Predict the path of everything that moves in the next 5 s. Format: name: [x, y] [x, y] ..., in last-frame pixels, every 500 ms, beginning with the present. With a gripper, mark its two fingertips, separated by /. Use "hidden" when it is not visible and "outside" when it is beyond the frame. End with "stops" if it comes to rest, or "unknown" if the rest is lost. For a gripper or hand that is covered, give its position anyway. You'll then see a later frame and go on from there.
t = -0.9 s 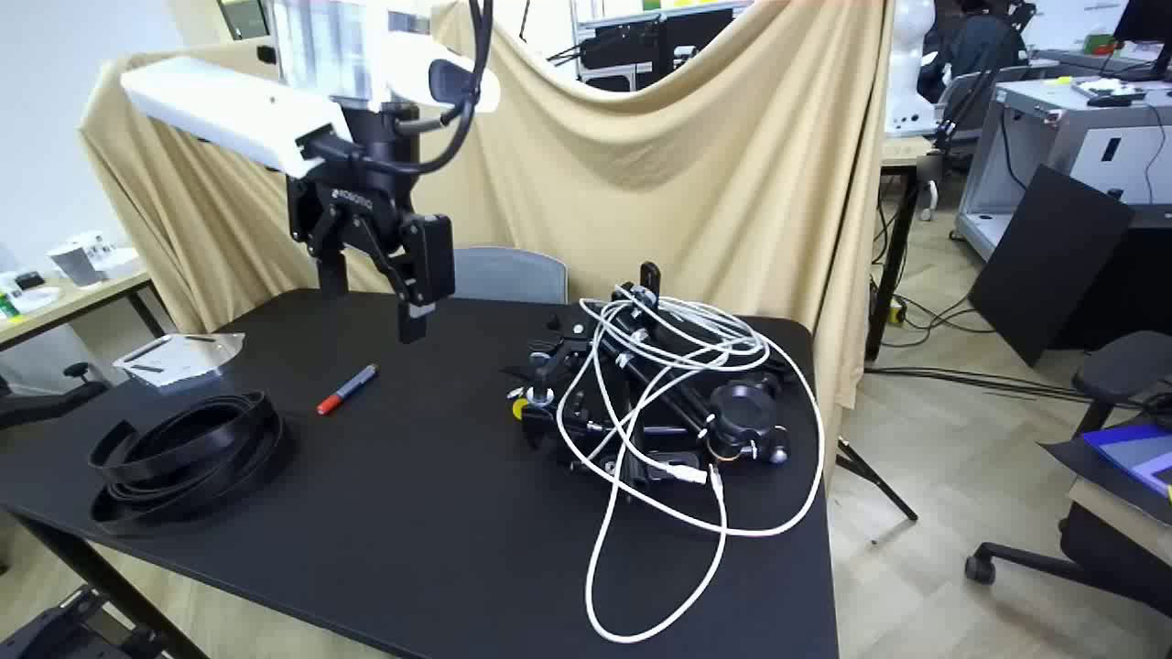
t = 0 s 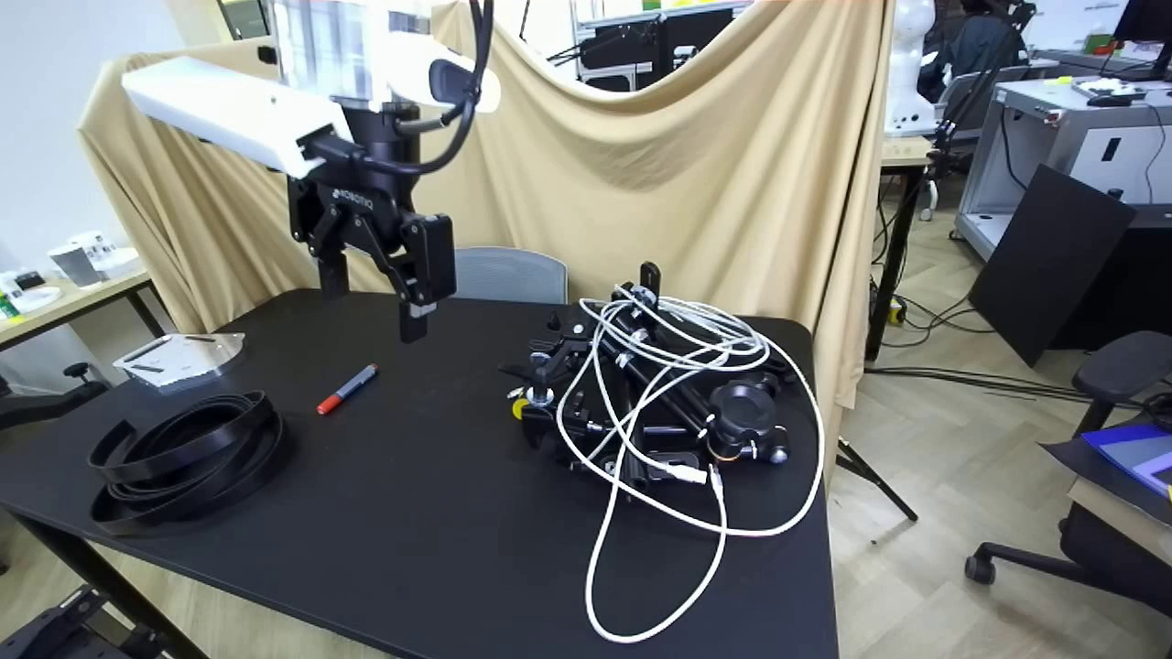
black two-finger gripper: [333, 295]/[412, 339] [336, 308]/[412, 345] [349, 340]/[408, 361] [320, 352]/[364, 376] [314, 357]/[357, 381] [308, 363]/[350, 386] [315, 368]/[360, 384] [322, 373]/[369, 381] [335, 369]/[371, 375] [348, 364]/[372, 369] [361, 359]/[374, 362]

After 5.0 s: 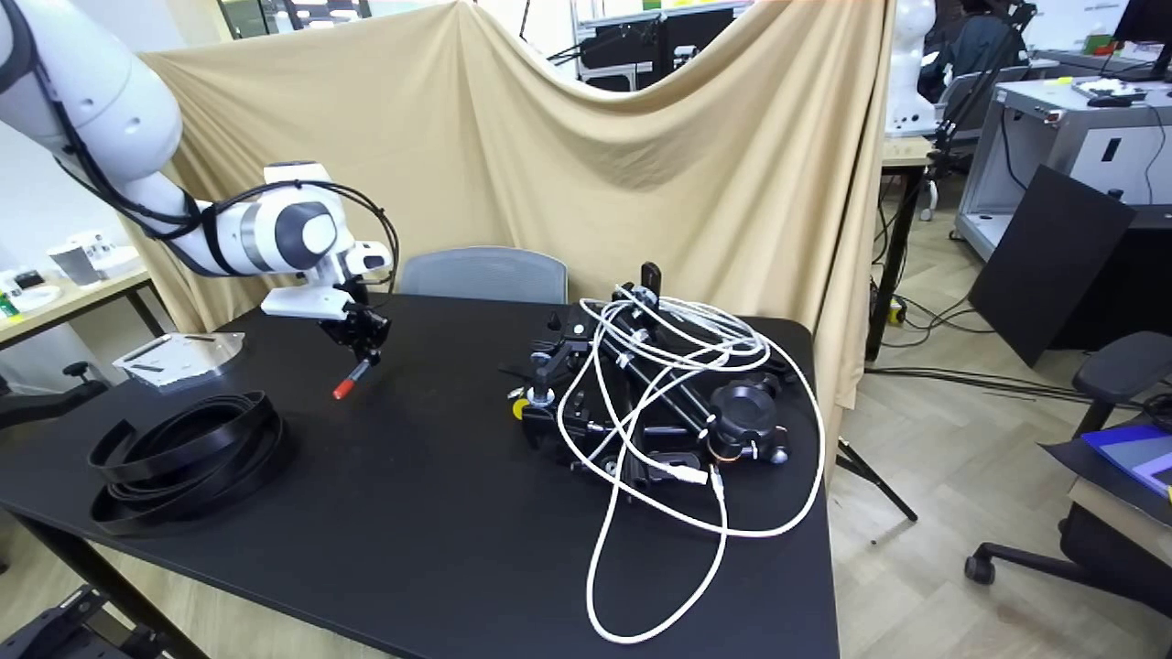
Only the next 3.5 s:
grey marker with red cap: [357, 375] [363, 352] [361, 395] [374, 426] [390, 449] [397, 454] [403, 456] [408, 458]
black two-finger gripper: [361, 359]/[374, 362] [372, 334]/[383, 340] [375, 375]/[384, 382] [392, 408]/[402, 415] [408, 432]/[417, 440] [408, 425]/[425, 439] [405, 413]/[432, 434] [403, 403]/[438, 430]

